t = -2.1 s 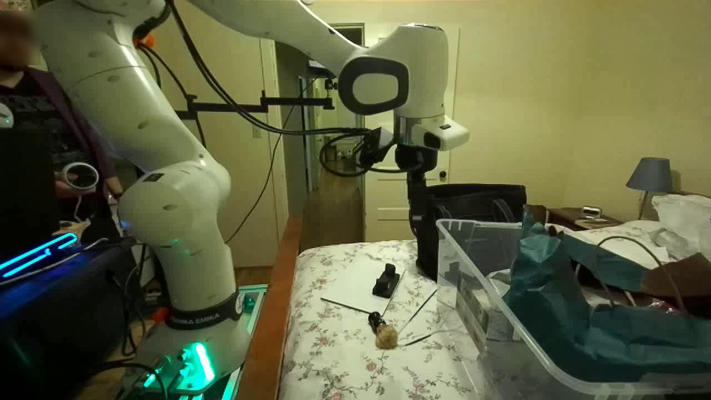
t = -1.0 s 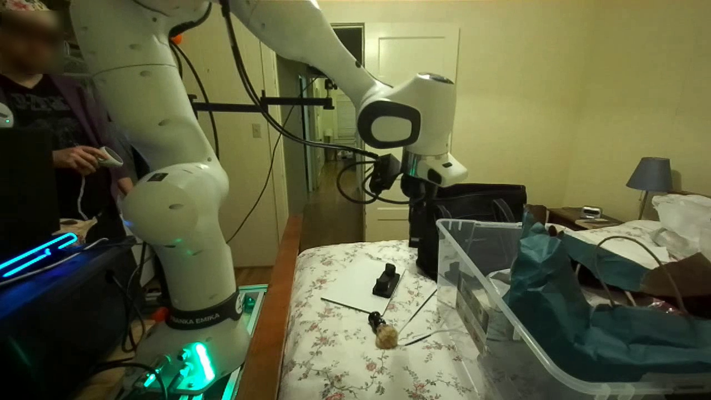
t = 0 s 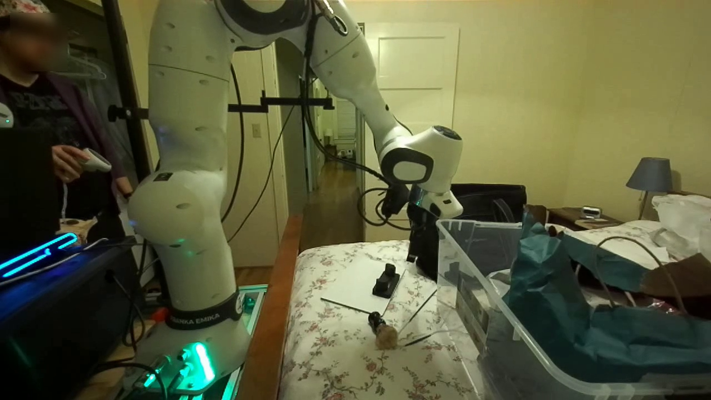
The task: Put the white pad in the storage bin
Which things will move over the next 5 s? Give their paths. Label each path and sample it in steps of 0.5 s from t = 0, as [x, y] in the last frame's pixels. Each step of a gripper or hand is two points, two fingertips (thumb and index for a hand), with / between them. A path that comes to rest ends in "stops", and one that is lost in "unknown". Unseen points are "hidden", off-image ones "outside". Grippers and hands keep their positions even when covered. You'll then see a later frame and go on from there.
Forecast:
white pad with black handle: [364, 284] [364, 284] [364, 284] [364, 284] [364, 284] [364, 284] [365, 285] [365, 286] [365, 286] [363, 278] [361, 266]
hand on the left: [87, 154]/[81, 170] [78, 150]/[74, 165] [69, 145]/[67, 159] [61, 140]/[60, 155] [61, 141]/[59, 157] [60, 142]/[58, 158] [59, 145]/[59, 161] [60, 150]/[61, 165] [61, 154]/[63, 169] [55, 141]/[59, 156] [47, 121]/[54, 136]
gripper: [410, 261]/[412, 241] [399, 271]/[401, 252] [394, 282]/[395, 263] [386, 285]/[386, 268] [391, 291]/[388, 276] [391, 286]/[384, 272] [389, 290]/[376, 277] [393, 290]/[379, 280] [388, 285]/[381, 281] [390, 286]/[383, 282] [381, 269]/[375, 265]

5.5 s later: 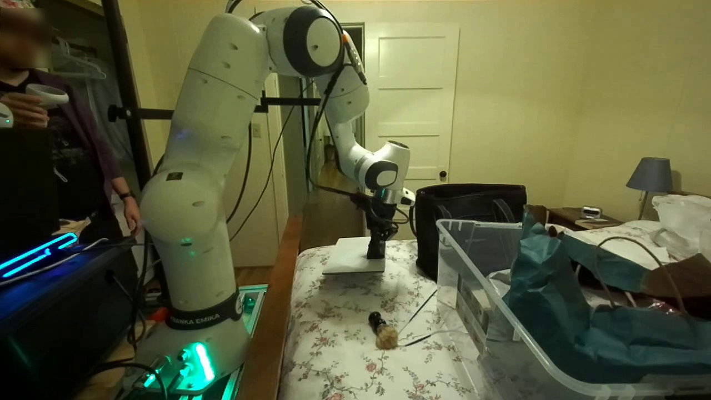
white pad with black handle: [358, 253] [362, 253] [368, 270] stops
hand on the left: [39, 99]/[48, 116] [67, 137]/[82, 148] [85, 150]/[96, 160] [92, 148]/[90, 161] [81, 153]/[81, 167] [69, 170]/[69, 183] [68, 174]/[69, 187] [71, 171]/[70, 184] [72, 169]/[69, 182] [68, 168]/[68, 180] [65, 167]/[65, 180]
gripper: [379, 247]/[373, 242] [378, 240]/[374, 235] [379, 238]/[374, 233] [389, 246]/[378, 236] [392, 251]/[378, 240] [394, 253]/[379, 242] [398, 262]/[380, 252] [400, 267]/[382, 258] [395, 271]/[381, 263] stops

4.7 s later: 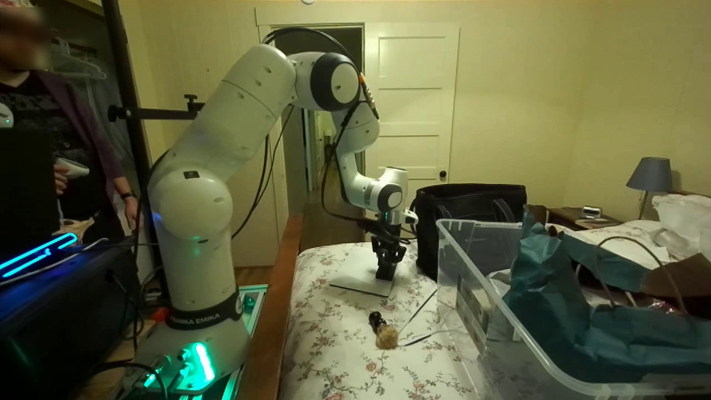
white pad with black handle: [368, 270] [368, 270] [367, 269] [365, 260] [360, 240] [361, 242] [373, 228] [373, 215] [372, 216] [369, 207] [368, 195]
hand on the left: [67, 167]/[67, 179] [64, 168]/[64, 181] [60, 159]/[60, 172] [56, 135]/[61, 150] [60, 134]/[74, 145] [70, 128]/[87, 140] [51, 110]/[72, 126] [52, 116]/[73, 133] [62, 120]/[83, 134] [52, 113]/[74, 129] [46, 116]/[67, 133]
gripper: [391, 270]/[380, 264] [392, 270]/[381, 265] [389, 269]/[384, 266] [385, 258]/[380, 256] [379, 235]/[374, 233] [380, 238]/[376, 235] [390, 225]/[388, 222] [381, 208]/[380, 205] [381, 210]/[380, 208] [381, 198]/[381, 196] [374, 188]/[374, 186]

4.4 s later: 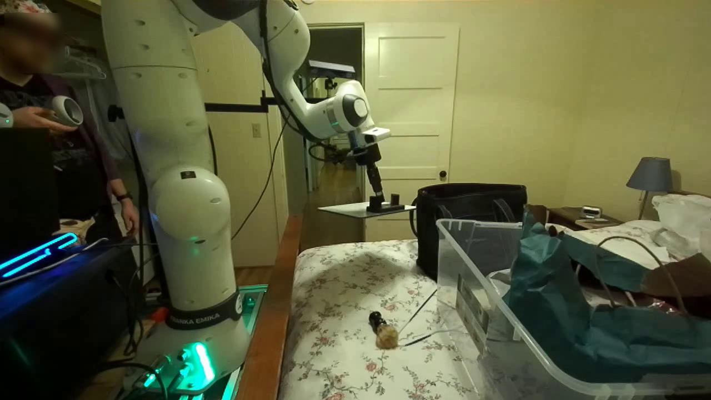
white pad with black handle: [370, 209] [367, 197] [377, 187] [405, 177] [437, 175] [456, 184] [470, 196] [482, 208] [494, 221] [496, 229] [505, 256]
hand on the left: [54, 112]/[77, 129] [44, 114]/[65, 131] [62, 125]/[84, 143] [93, 146]/[108, 165] [124, 168]/[127, 187] [139, 179]/[136, 196] [141, 187]/[138, 202] [139, 193]/[136, 208] [137, 200]/[134, 213] [140, 195]/[136, 208] [139, 174]/[137, 190]
gripper: [382, 201]/[382, 199] [375, 189]/[374, 187] [378, 182]/[378, 179] [405, 165]/[406, 162] [439, 165]/[441, 161] [456, 176]/[458, 172] [476, 189]/[479, 184] [486, 202]/[490, 197] [488, 220]/[492, 215] [493, 223]/[497, 217] [499, 206]/[508, 192]

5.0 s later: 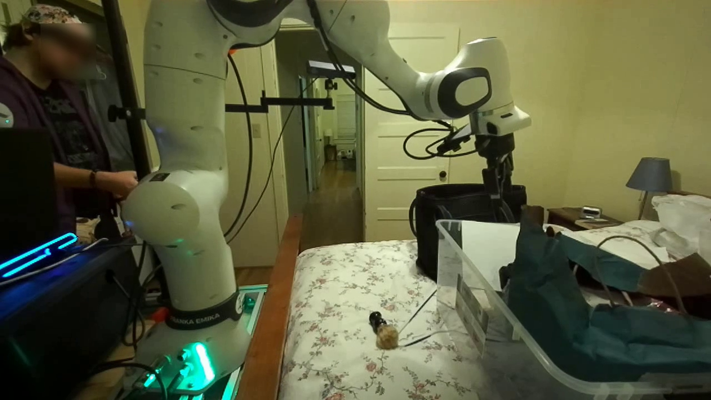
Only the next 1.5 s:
hand on the left: [139, 174]/[137, 190] [121, 145]/[132, 159] [98, 125]/[119, 138] [67, 139]/[92, 148]
gripper: [499, 206]/[508, 192] [478, 197]/[480, 188] [444, 176]/[441, 177] [419, 162]/[418, 165]

